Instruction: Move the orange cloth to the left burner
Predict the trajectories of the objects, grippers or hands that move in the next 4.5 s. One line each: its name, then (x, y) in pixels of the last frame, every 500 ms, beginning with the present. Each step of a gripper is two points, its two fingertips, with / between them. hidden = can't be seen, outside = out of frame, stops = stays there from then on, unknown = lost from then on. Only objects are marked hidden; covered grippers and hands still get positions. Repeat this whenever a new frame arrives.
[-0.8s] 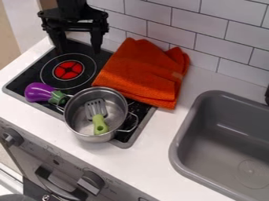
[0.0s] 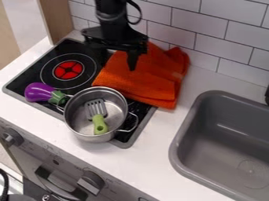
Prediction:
orange cloth: (143, 73) (143, 73) (144, 72) (140, 69) (110, 63) (89, 59) (86, 58) (84, 56) stops
black robot gripper: (102, 66)/(132, 70) (133, 75)/(144, 77) (140, 77)/(146, 77) (136, 73)/(141, 74) (104, 65)/(110, 66) (82, 59)/(87, 60) (78, 54)/(86, 54) (73, 49)/(88, 48) (62, 46)/(88, 45) (59, 42)/(89, 39)

